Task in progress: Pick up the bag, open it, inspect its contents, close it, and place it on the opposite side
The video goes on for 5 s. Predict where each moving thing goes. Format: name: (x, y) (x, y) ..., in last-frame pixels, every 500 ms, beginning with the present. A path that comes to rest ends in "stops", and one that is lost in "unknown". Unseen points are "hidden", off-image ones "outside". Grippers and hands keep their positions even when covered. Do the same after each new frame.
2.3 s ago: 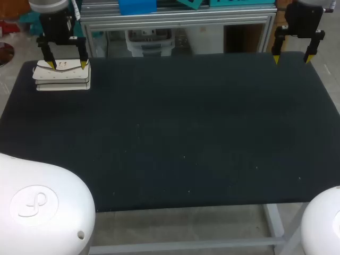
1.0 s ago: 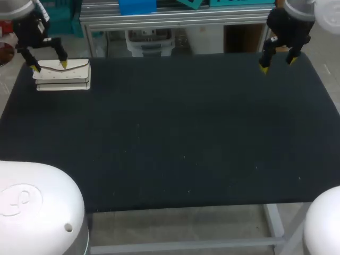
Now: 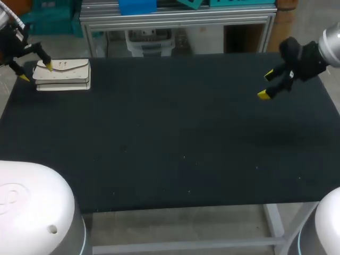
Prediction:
white handbag: (63, 75) (63, 75) (63, 75) (63, 75) (66, 75) (72, 81) (83, 89) (86, 90) (86, 90) (104, 96) (123, 102)
robot's left gripper: (39, 72) (28, 72) (33, 73) (37, 74) (39, 76) (43, 80) (55, 90) (55, 84) (60, 85) (72, 89) (99, 92)
robot's right gripper: (267, 85) (262, 98) (259, 106) (251, 106) (247, 109) stops

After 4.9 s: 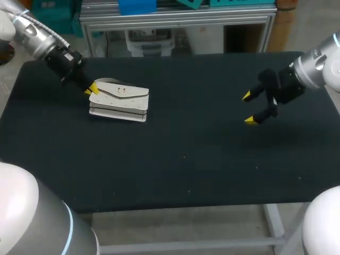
white handbag: (119, 101) (138, 106) (154, 112) (164, 116) (171, 116) (179, 116) stops
robot's left gripper: (93, 91) (121, 97) (124, 101) (141, 111) (146, 112) (152, 114) (151, 111) (139, 102) (133, 91) (134, 87) (144, 81)
robot's right gripper: (248, 108) (248, 108) (248, 108) (248, 108) (248, 108) (248, 108) (248, 108) (242, 104) (227, 105) (217, 104) (204, 109)

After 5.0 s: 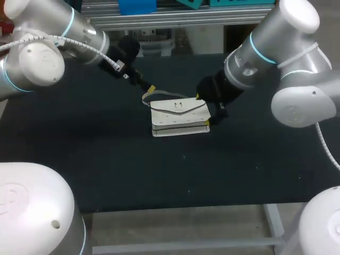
robot's left gripper: (144, 81) (144, 84) (148, 87) (150, 89) (152, 91) (153, 91) (155, 92) (156, 92) (159, 99) (163, 109) (165, 110)
robot's right gripper: (204, 109) (204, 112) (202, 118) (202, 115) (200, 115) (199, 115) (197, 119) stops

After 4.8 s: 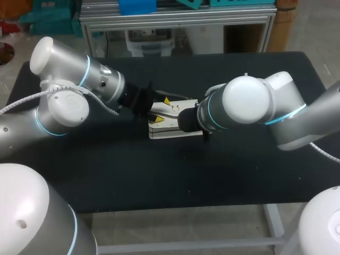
white handbag: (175, 118) (175, 117) (175, 116) (175, 117) (175, 117) (175, 117) (175, 115) (175, 115) (174, 108) (174, 103) (174, 97)
robot's left gripper: (164, 110) (166, 107) (165, 95) (162, 93) (163, 99) (168, 99) (166, 94) (167, 94) (167, 87) (167, 77) (168, 69)
robot's right gripper: (196, 121) (196, 121) (195, 121) (195, 121) (195, 121) (195, 121) (195, 121) (195, 121) (193, 116) (200, 103) (201, 94)

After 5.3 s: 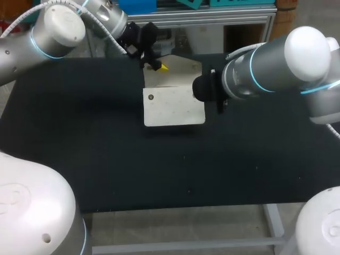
robot's right gripper: (202, 92) (203, 85) (192, 81) (188, 87) (190, 91) (188, 89) (187, 93) (188, 94) (187, 94) (187, 93) (187, 88)

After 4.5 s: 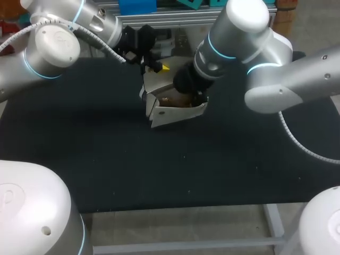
white handbag: (175, 95) (176, 98) (176, 100) (175, 102) (174, 104) (174, 109) (174, 112) stops
robot's left gripper: (165, 66) (165, 65) (167, 67) (163, 72) (164, 78) (164, 86) (164, 90) (166, 92) stops
robot's right gripper: (187, 93) (187, 88) (186, 78) (192, 83) (199, 103) (199, 121) (201, 134) (205, 133) (202, 128) (201, 126) (198, 122)

